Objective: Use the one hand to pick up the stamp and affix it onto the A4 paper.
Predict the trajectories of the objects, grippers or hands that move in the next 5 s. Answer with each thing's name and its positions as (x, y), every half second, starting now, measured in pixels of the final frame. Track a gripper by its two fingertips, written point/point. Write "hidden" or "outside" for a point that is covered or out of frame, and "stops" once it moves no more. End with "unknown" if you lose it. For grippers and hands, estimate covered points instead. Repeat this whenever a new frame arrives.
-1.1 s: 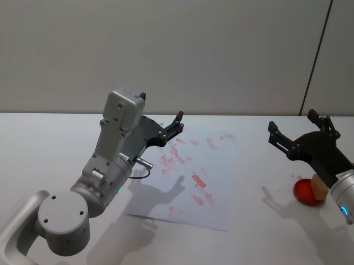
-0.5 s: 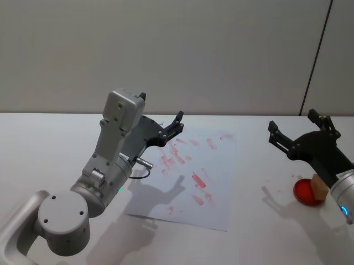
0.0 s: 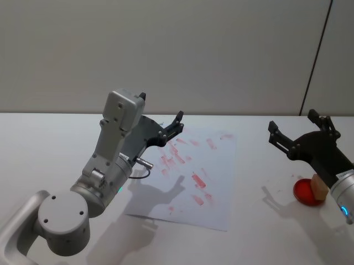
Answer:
wooden stamp: (319, 187) (319, 187) (319, 187) (319, 187) (319, 187) (319, 187) (317, 184) (314, 178) (311, 173) (285, 160) (243, 142)
robot's right gripper: (270, 127)/(307, 116) (273, 127)/(310, 116) (303, 142)/(341, 133) (322, 172)/outside (315, 186)/(352, 178) (305, 191)/(340, 183) (303, 190)/(331, 184) (309, 189)/(321, 186) (310, 184)/(318, 182) (285, 156)/(292, 154) (237, 145)/(244, 142)

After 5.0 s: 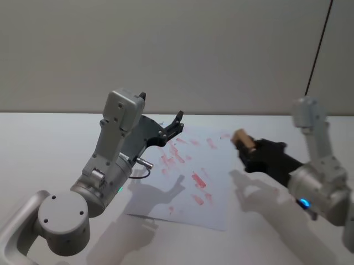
wooden stamp: (243, 142) (200, 158) (192, 181) (192, 183) (207, 162) (233, 128) (258, 115) (284, 135) (309, 154) (323, 169) (319, 176)
robot's right gripper: (237, 145)/(244, 142) (195, 162)/(201, 158) (188, 184)/(194, 180) (188, 191)/(194, 187) (184, 165)/(190, 161) (208, 117)/(215, 114) (269, 115)/(277, 114) (311, 140)/(320, 138) (318, 157)/(326, 156) (316, 174)/(324, 172) (310, 180)/(318, 178)

